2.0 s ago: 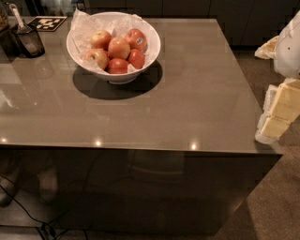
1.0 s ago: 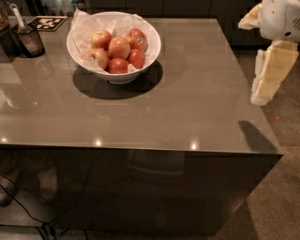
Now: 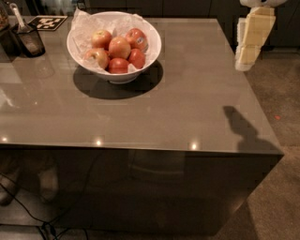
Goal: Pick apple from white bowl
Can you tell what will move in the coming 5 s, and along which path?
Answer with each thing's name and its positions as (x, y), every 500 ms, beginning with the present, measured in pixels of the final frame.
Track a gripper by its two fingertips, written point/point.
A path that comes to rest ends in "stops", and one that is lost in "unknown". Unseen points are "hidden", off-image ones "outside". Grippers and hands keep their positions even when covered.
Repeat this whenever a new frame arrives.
robot gripper: (242, 67)/(222, 0) (215, 52)/(194, 0) (188, 40)/(164, 0) (184, 36)/(159, 0) (172, 32)/(145, 0) (156, 32)/(127, 0) (146, 37)/(115, 0) (141, 48)/(107, 0) (139, 52)/(105, 3) (137, 55)/(103, 6) (136, 58)/(102, 9)

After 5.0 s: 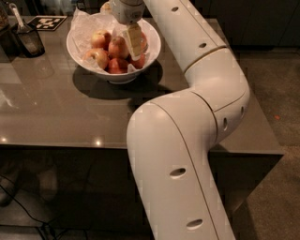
red-yellow apple: (119, 48) (119, 48) (119, 48) (119, 48) (120, 48) (120, 48) (120, 48) (121, 47) (127, 44) (120, 48) (117, 49)
robot gripper: (136, 58)/(102, 9) (141, 61)/(108, 13) (143, 63)/(109, 17) (141, 64)/(109, 21) (137, 63)/(110, 26) (131, 57)/(113, 34) (129, 55)/(114, 37) (131, 53)/(116, 35) (135, 46)/(123, 29) (129, 25)/(124, 18) (127, 18)/(124, 14)

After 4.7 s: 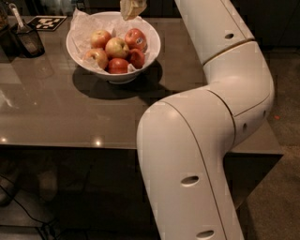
robot gripper: (127, 18)/(124, 14) (127, 18)/(124, 14) (131, 24)/(122, 11) (137, 32)/(118, 5) (143, 40)/(115, 0) (138, 47)/(108, 0) (132, 54)/(106, 5) (129, 59)/(107, 11) (128, 63)/(108, 16) (127, 64)/(109, 21) (125, 59)/(112, 29)

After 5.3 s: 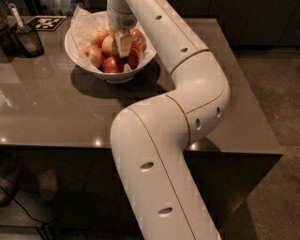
robot gripper: (123, 56)/(113, 34) (123, 56)/(113, 34) (123, 56)/(113, 35) (120, 44)/(112, 27) (119, 25)/(116, 21) (117, 15)/(115, 11) (118, 15)/(115, 10) (120, 23)/(114, 3) (123, 31)/(112, 0) (125, 38)/(110, 0) (127, 45)/(108, 0)

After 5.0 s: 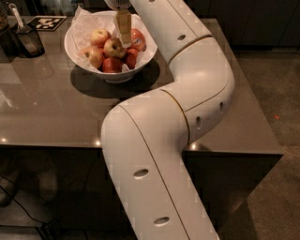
red-yellow apple: (115, 48) (115, 48) (115, 48) (115, 48) (115, 48) (114, 46) (114, 45) (112, 44) (107, 40) (104, 35) (102, 26)
robot gripper: (127, 45)/(108, 0) (127, 53)/(109, 7) (127, 60)/(109, 15) (126, 64)/(110, 22) (126, 62)/(111, 28) (123, 58)/(112, 33) (122, 57)/(112, 35) (120, 55)/(111, 33) (114, 50)/(105, 29) (113, 45)/(101, 23) (112, 37)/(99, 15)

